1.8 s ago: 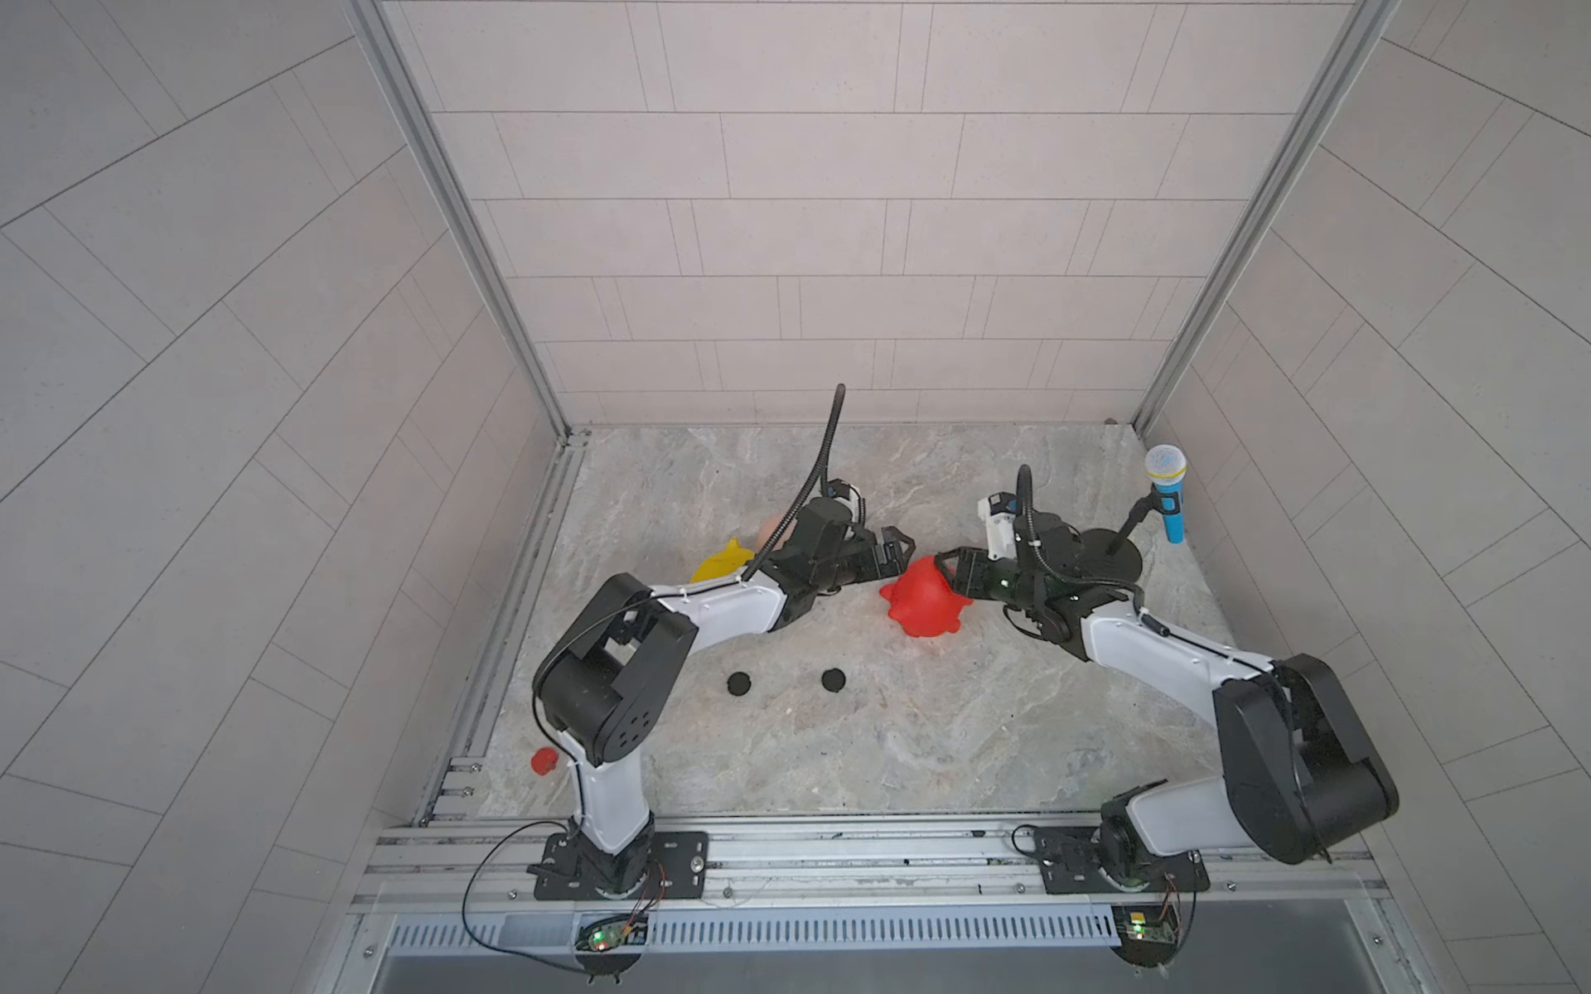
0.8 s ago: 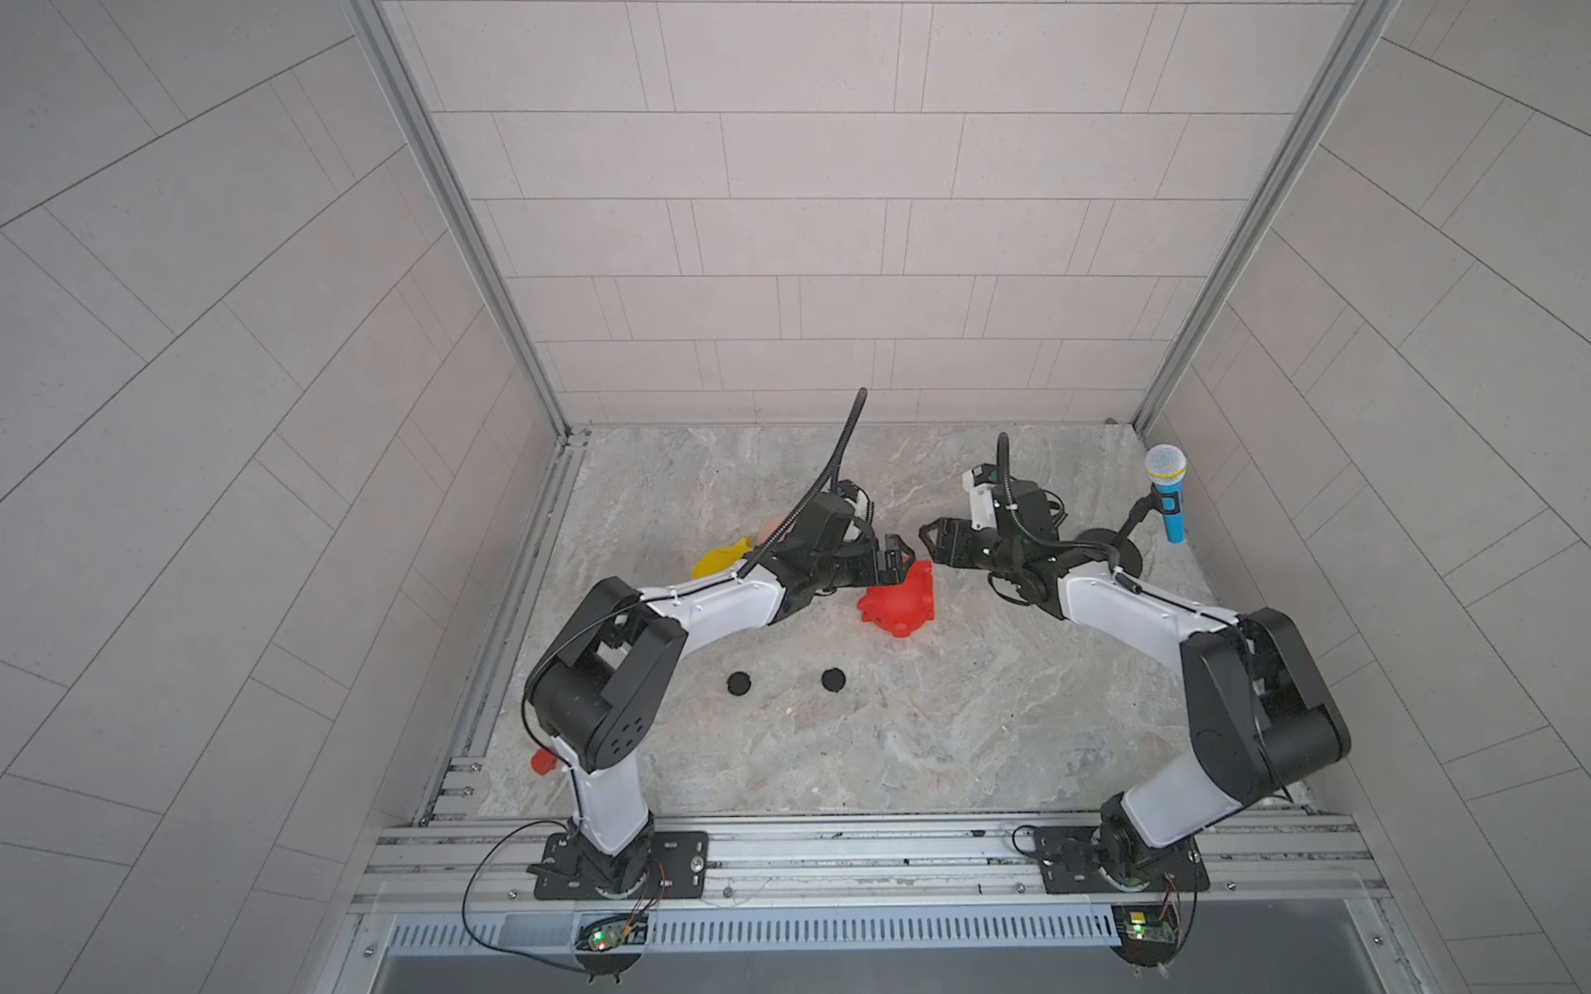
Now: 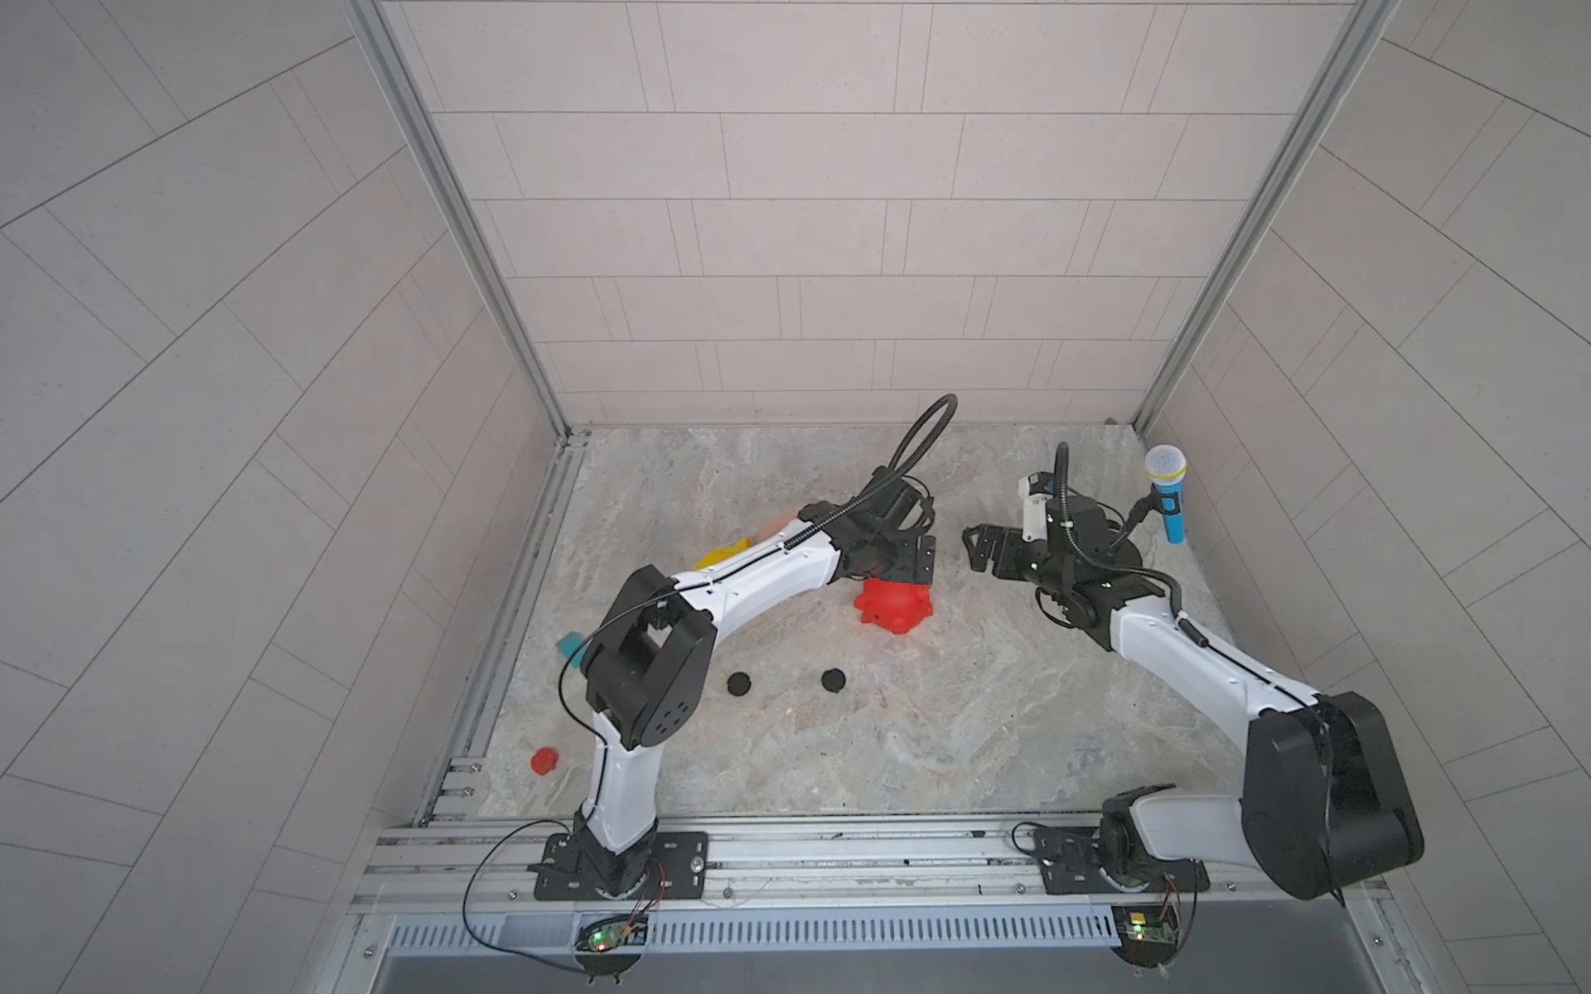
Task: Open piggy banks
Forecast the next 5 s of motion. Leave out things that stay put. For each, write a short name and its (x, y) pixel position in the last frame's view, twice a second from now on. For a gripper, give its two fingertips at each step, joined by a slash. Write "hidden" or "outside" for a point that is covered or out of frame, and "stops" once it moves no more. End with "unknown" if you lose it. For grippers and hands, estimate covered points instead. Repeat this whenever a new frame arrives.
red piggy bank: (892, 596) (894, 596) (902, 601) (894, 620) (885, 639) (877, 641) (869, 643) (864, 643) stops
left gripper: (900, 596)/(922, 574) (902, 598)/(926, 579) (907, 604)/(932, 584) (901, 621)/(926, 600) (895, 639)/(920, 616) (890, 640)/(914, 615) (886, 641)/(908, 614) (882, 641)/(904, 613) stops
right gripper: (962, 532)/(972, 567) (965, 530)/(975, 567) (967, 532)/(979, 569) (947, 573)/(961, 603) (927, 614)/(942, 636) (916, 616)/(928, 636) (905, 618)/(913, 636) (897, 621)/(904, 638) stops

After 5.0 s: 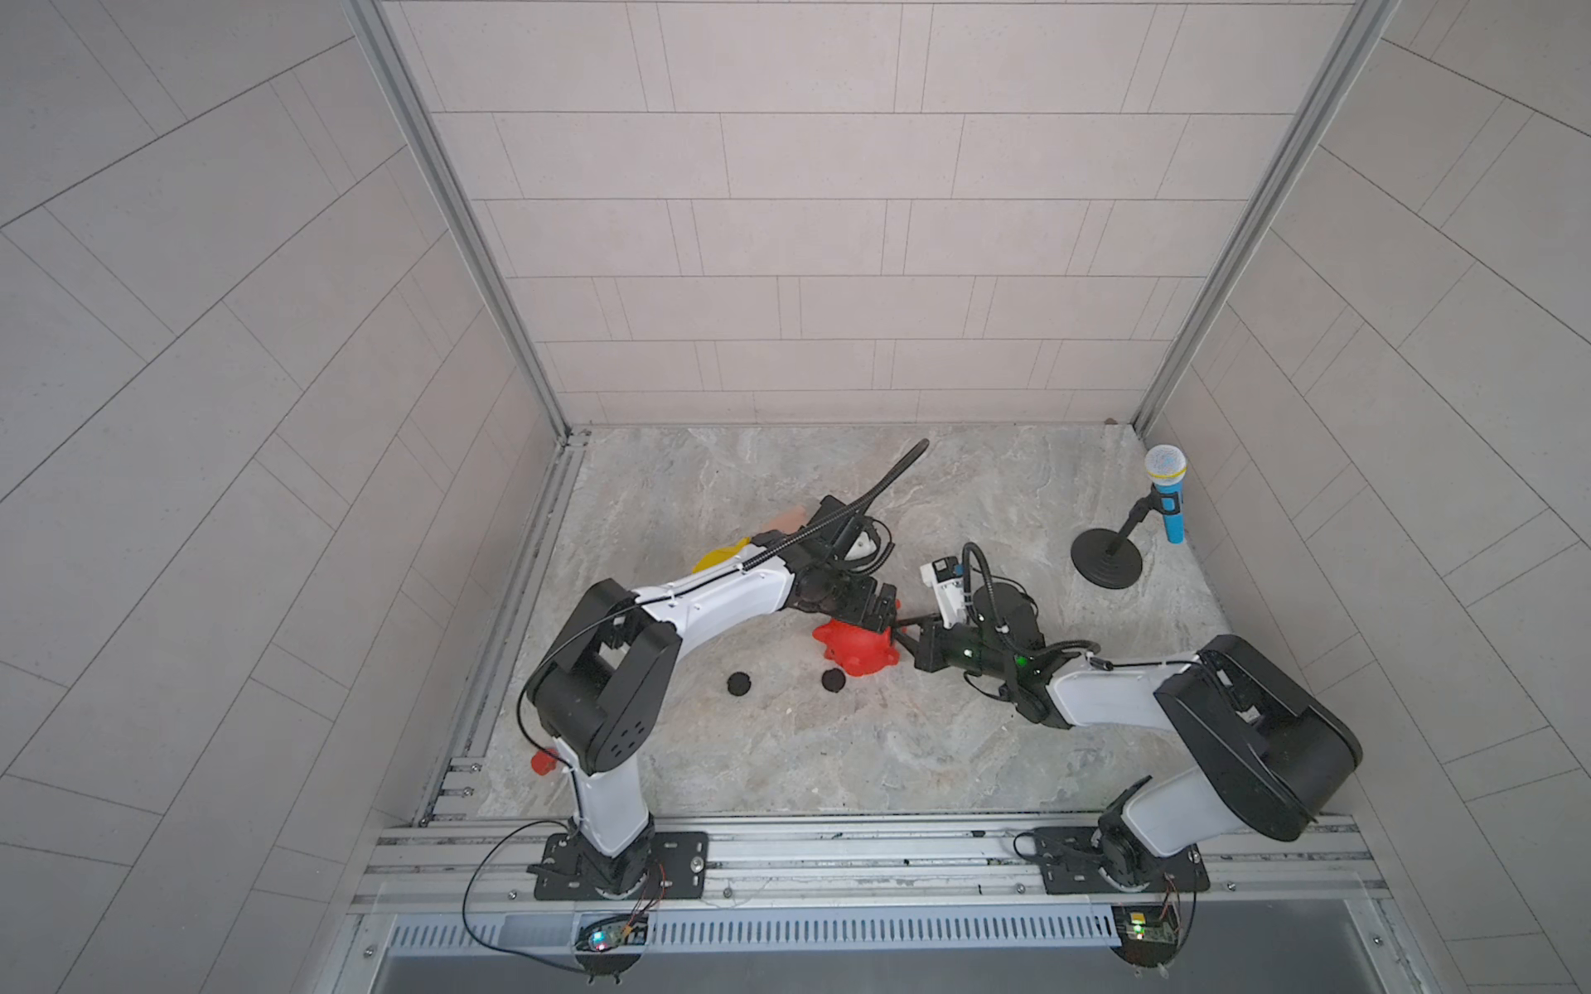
red piggy bank: (855, 641) (860, 646) (865, 651) (869, 649) (873, 650) (880, 654) (885, 659) (880, 661) (888, 665) stops
left gripper: (875, 639)/(895, 611) (883, 644)/(897, 614) (890, 646)/(902, 616) (899, 651)/(901, 618) (905, 655)/(904, 620) (913, 659)/(910, 623) (917, 663)/(915, 626) (915, 666)/(912, 631) (900, 666)/(917, 635) stops
right gripper: (892, 621)/(892, 639) (895, 626)/(895, 644) (905, 631)/(900, 651) (917, 626)/(912, 639) (925, 625)/(922, 634) (926, 628)/(923, 635) (930, 631)/(930, 639) (920, 631)/(922, 641) (928, 629)/(931, 639) (944, 623)/(944, 631) (949, 625)/(947, 633)

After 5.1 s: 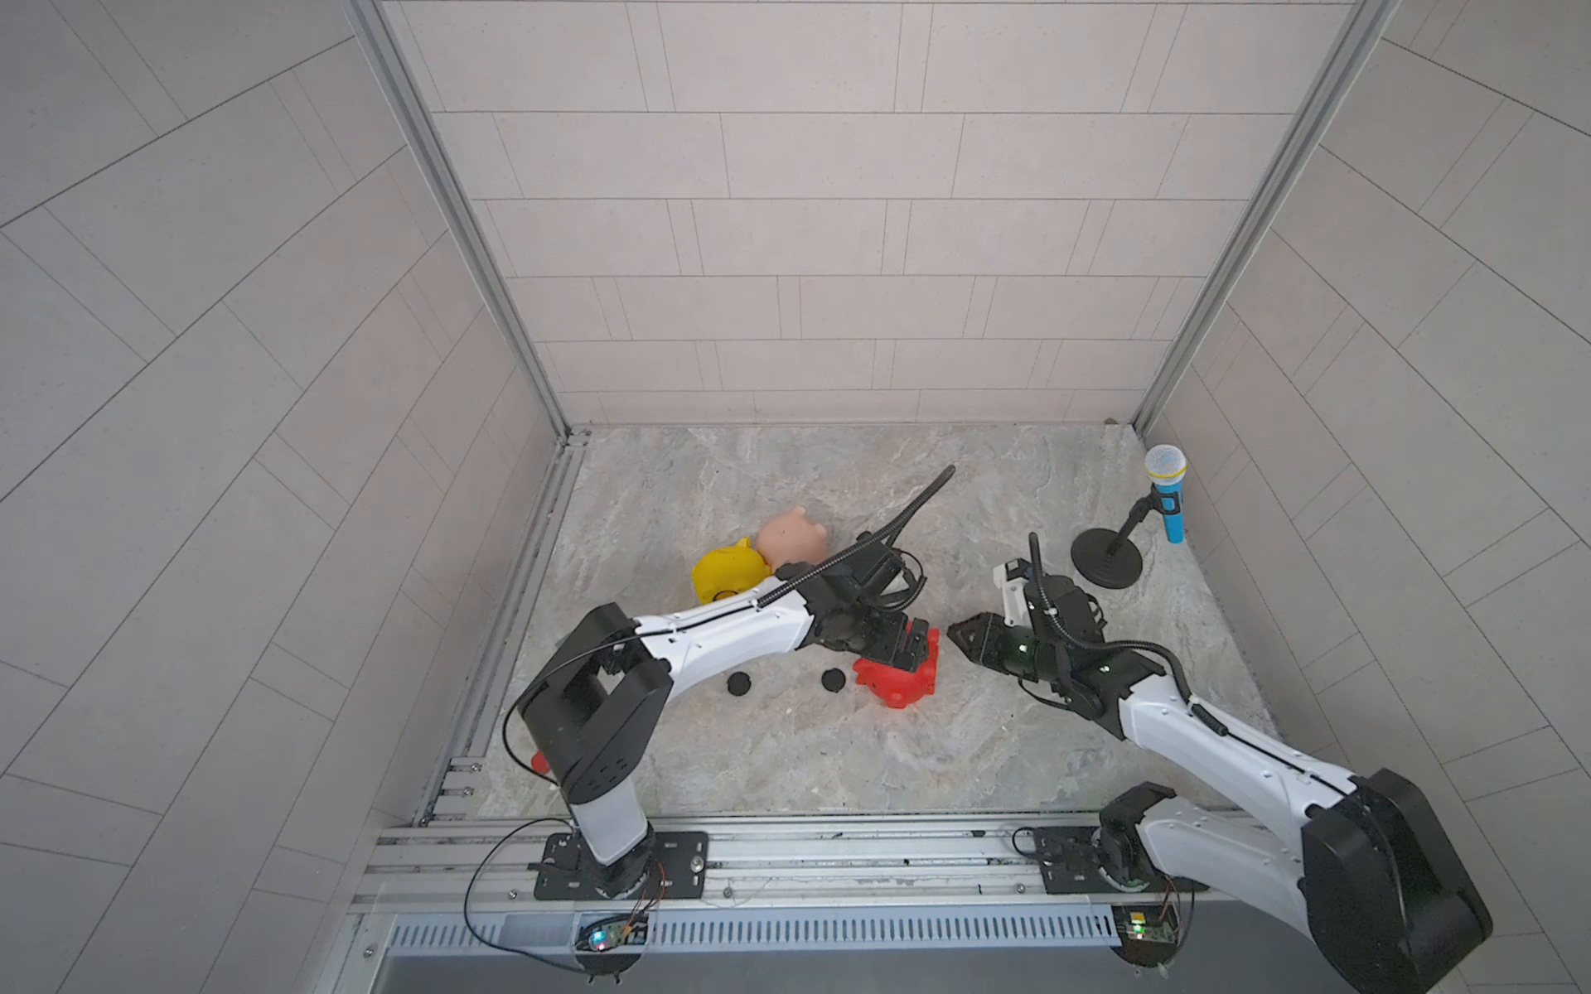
right gripper: (950, 626)/(947, 634) (942, 635)/(939, 643) (935, 643)/(931, 652) (931, 651)/(924, 662) (928, 649)/(919, 663) (922, 642)/(912, 656) (912, 638)/(904, 653) (907, 638)/(901, 658) (912, 641)/(904, 662) (918, 645)/(906, 667) (927, 643)/(925, 676)

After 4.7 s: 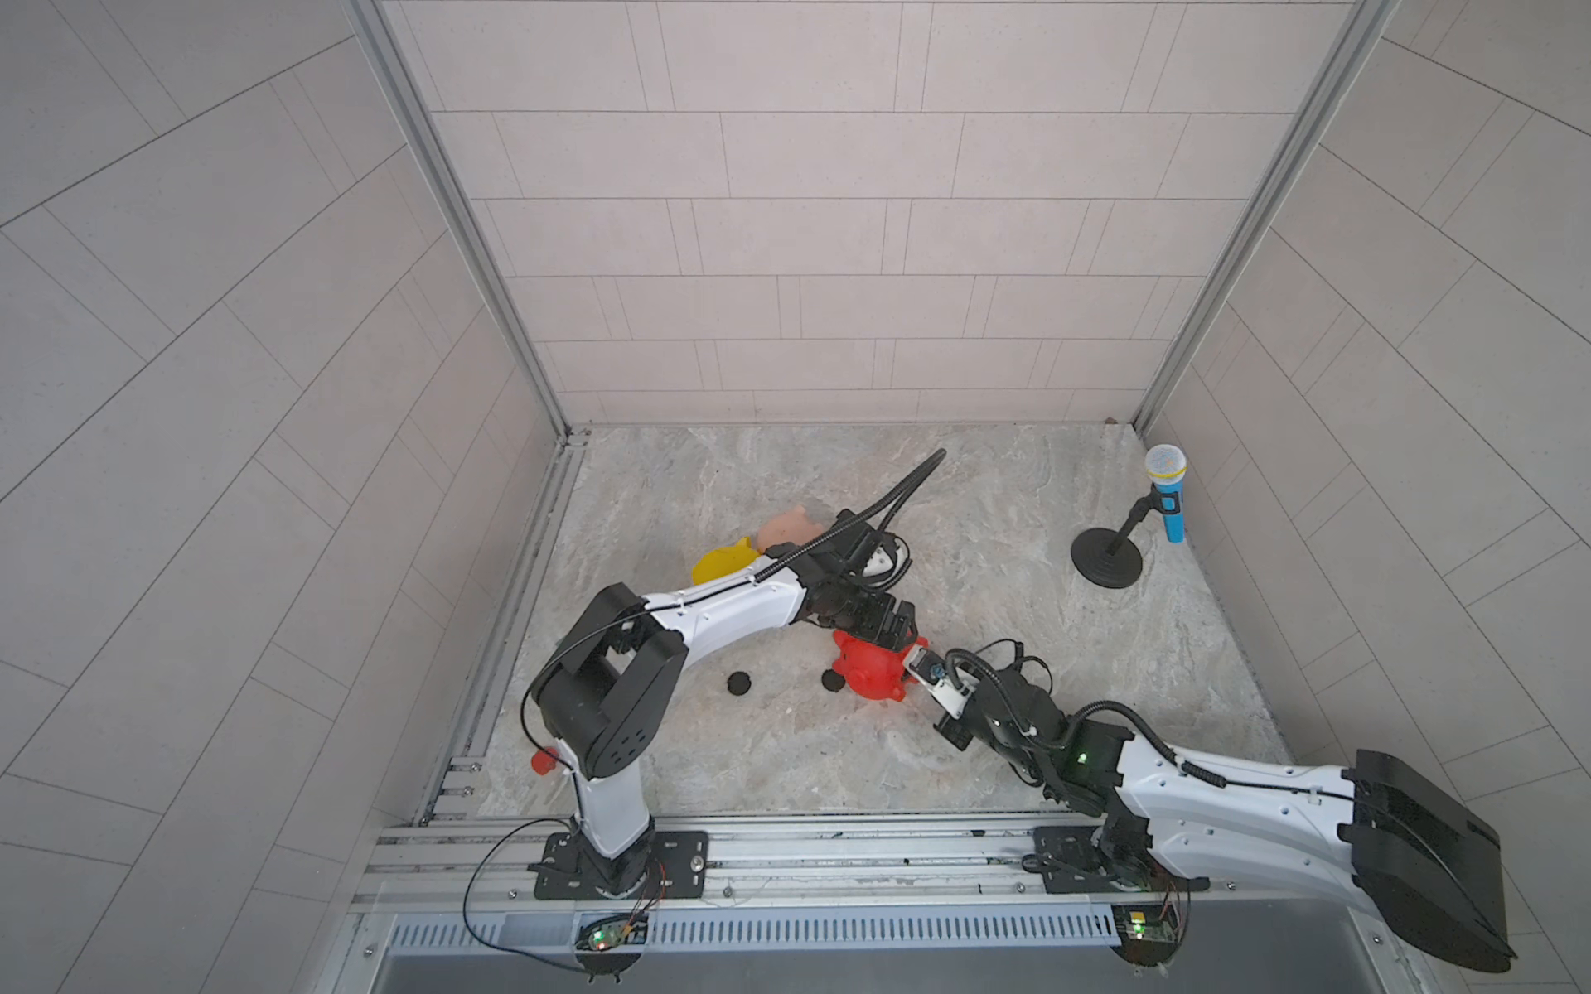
right gripper: (920, 646)/(907, 668) (932, 641)/(937, 681) (938, 646)/(949, 681) (924, 653)/(927, 667) (910, 645)/(910, 656) (911, 644)/(912, 655) (903, 657)/(905, 670) (895, 655)/(898, 670) (891, 646)/(894, 663) (893, 640)/(896, 657) (904, 635)/(907, 652)

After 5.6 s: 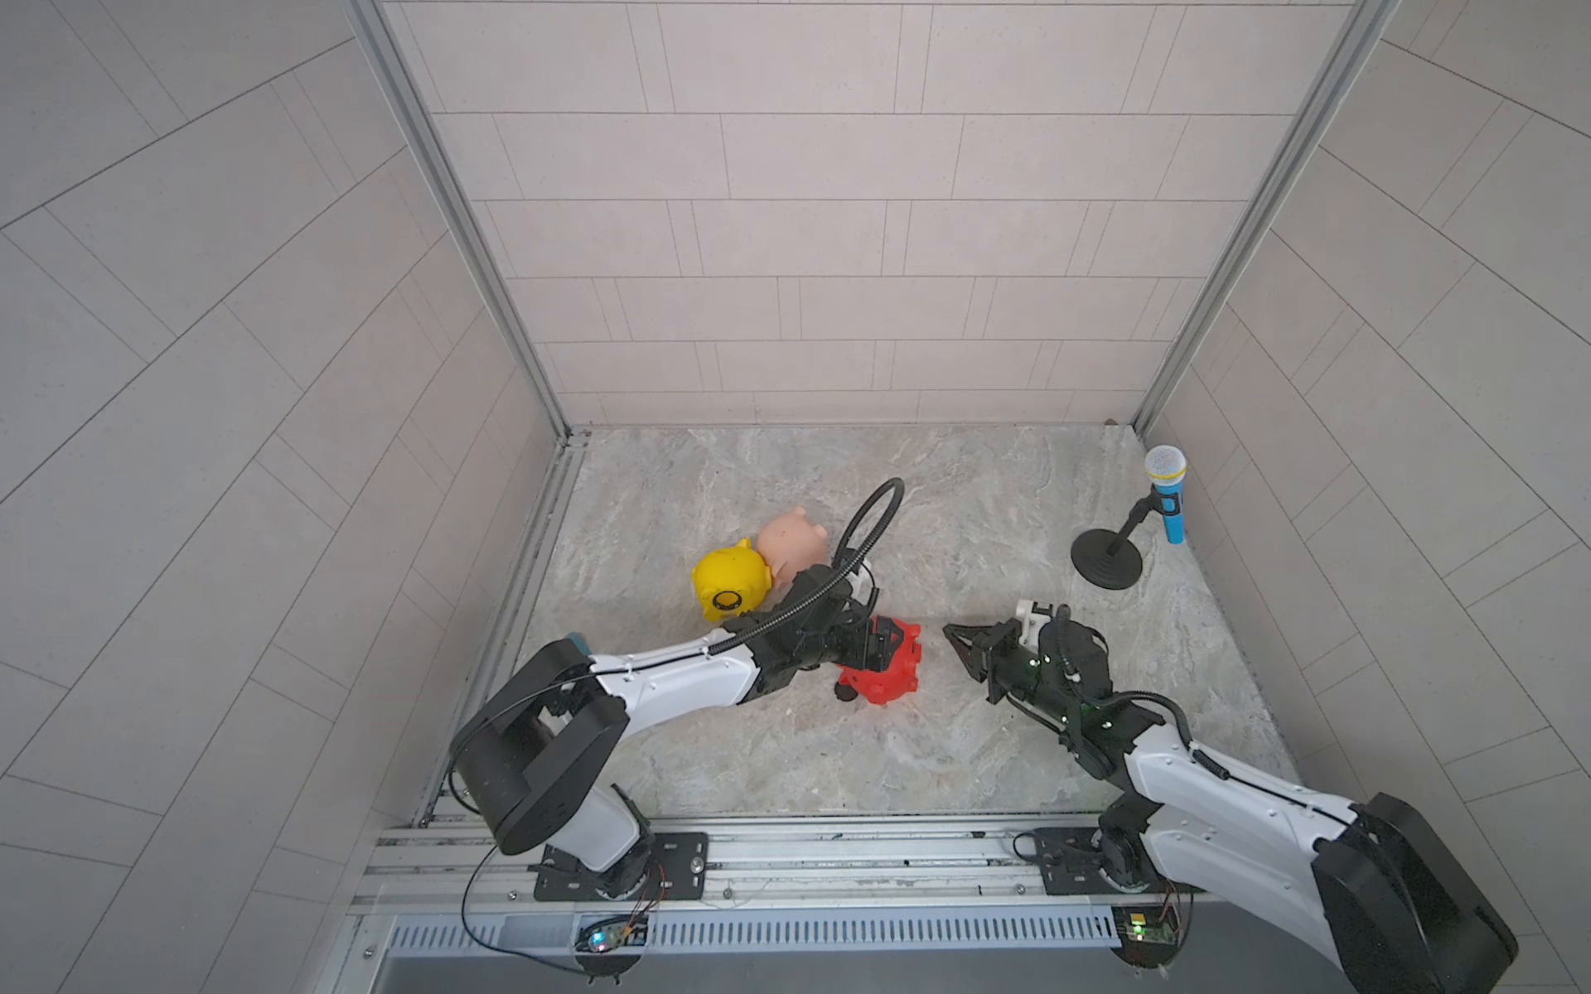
right gripper: (945, 624)/(945, 634) (940, 639)/(944, 651) (932, 641)/(940, 659) (932, 642)/(939, 659) (933, 647)/(939, 662) (934, 652)/(938, 665) (929, 652)/(931, 664) (917, 642)/(920, 655) (909, 633)/(912, 647) stops

